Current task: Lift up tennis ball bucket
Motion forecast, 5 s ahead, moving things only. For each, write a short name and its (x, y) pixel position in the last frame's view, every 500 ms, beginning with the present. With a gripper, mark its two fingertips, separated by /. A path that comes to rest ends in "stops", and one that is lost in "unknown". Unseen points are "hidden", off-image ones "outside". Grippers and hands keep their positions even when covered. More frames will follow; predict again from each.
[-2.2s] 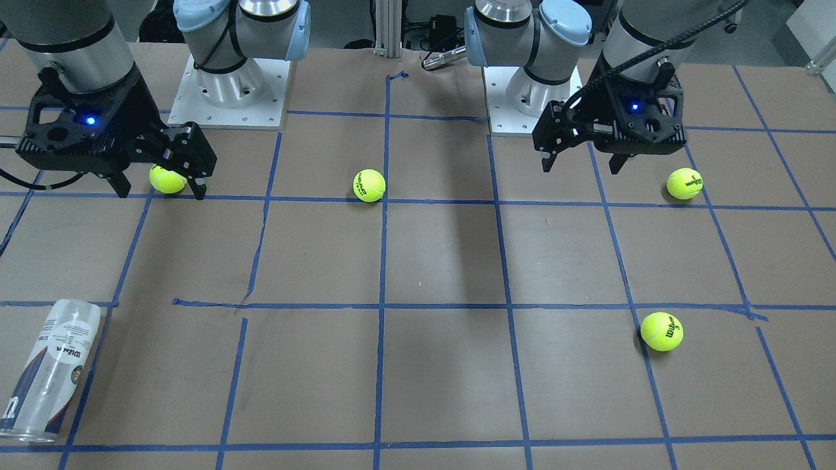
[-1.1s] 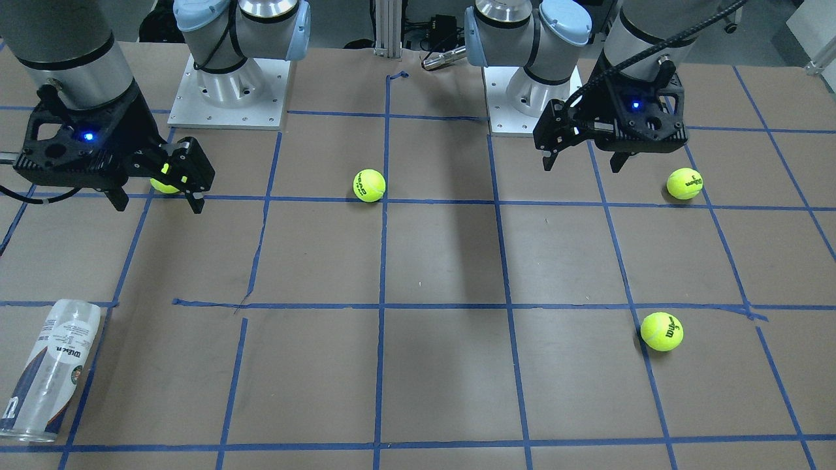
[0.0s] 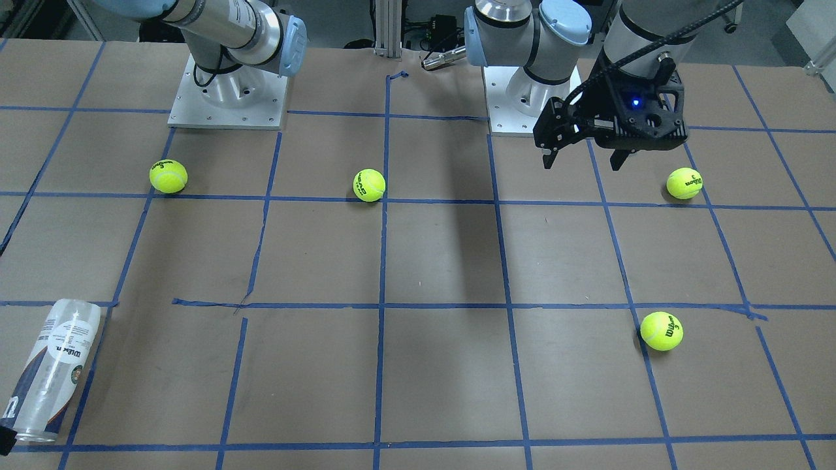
clear tennis ball can: (52, 369) (52, 369) (52, 369) (52, 367) (52, 366) (77, 358) (169, 332) (267, 305) (359, 282) (387, 287) (409, 293)
robot's left gripper: (610, 167)/(548, 166) (610, 167)/(548, 166) (610, 167)/(549, 165) (610, 166)/(549, 165) (610, 166)/(549, 165) (610, 166)/(549, 165) (636, 167)/(574, 170) (719, 167)/(659, 178) (782, 171)/(719, 177) stops
robot's right gripper: (5, 441)/outside (14, 454)/outside (50, 440)/outside (58, 430)/outside (61, 424)/(9, 422) (71, 400)/(22, 401) (218, 338)/(167, 358) (369, 281)/(337, 313) (436, 282)/(429, 316) (457, 271)/(458, 304) (458, 274)/(459, 306)

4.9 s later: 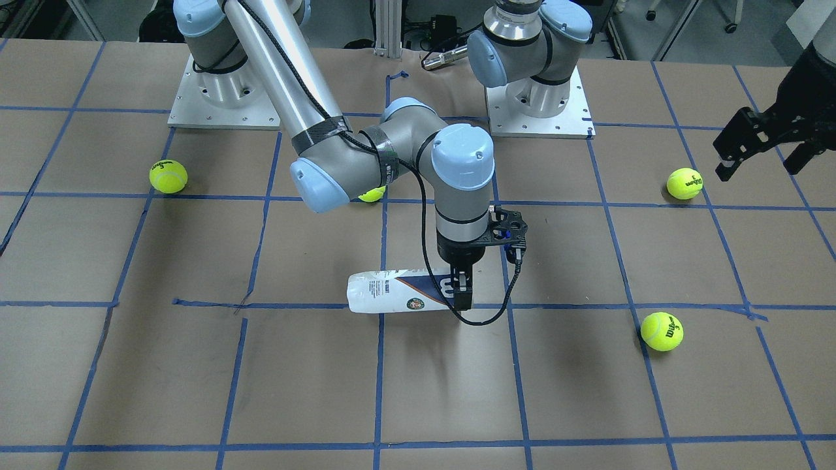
clear tennis ball can: (408, 291) (412, 297) (416, 303) (417, 304) (417, 304) (417, 304) (417, 304) (417, 304) (421, 308) (441, 325) (461, 342)
robot's left gripper: (785, 171)/(723, 177) (777, 175)/(715, 182) (777, 180)/(716, 186) (739, 201)/(683, 206) (630, 267)/(587, 261) (543, 298)/(506, 291) (501, 305)/(471, 300) (480, 304)/(452, 301) (466, 299)/(437, 296) (455, 301)/(441, 306) (468, 334)/(465, 336)
robot's right gripper: (458, 273)/(459, 305) (460, 273)/(461, 311) (441, 273)/(436, 315) (346, 246)/(315, 295) (254, 182)/(190, 214) (233, 165)/(160, 178) (217, 149)/(141, 158) (205, 145)/(126, 152) (193, 141)/(114, 144) stops

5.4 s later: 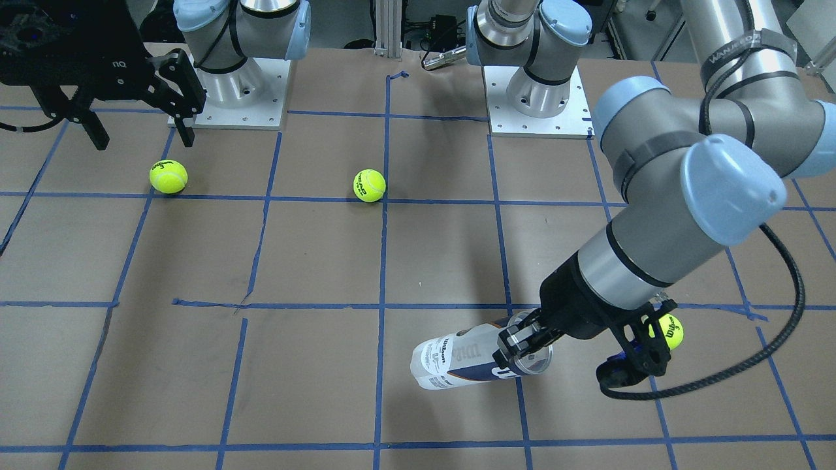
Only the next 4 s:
clear tennis ball can: (478, 356) (488, 348) (495, 346) (494, 359) stops
robot's left gripper: (501, 360)/(498, 361) (492, 342)/(487, 341) (469, 353)/(465, 351) (464, 356)/(457, 354) (476, 348)/(441, 338) (521, 297)/(451, 282) (622, 249)/(549, 250) (669, 226)/(606, 235) (652, 202)/(591, 207)
robot's right gripper: (188, 144)/(109, 147) (186, 144)/(107, 147) (187, 145)/(108, 147) (188, 145)/(110, 148) (189, 146)/(111, 149) (188, 152)/(109, 155) (182, 172)/(100, 175) stops

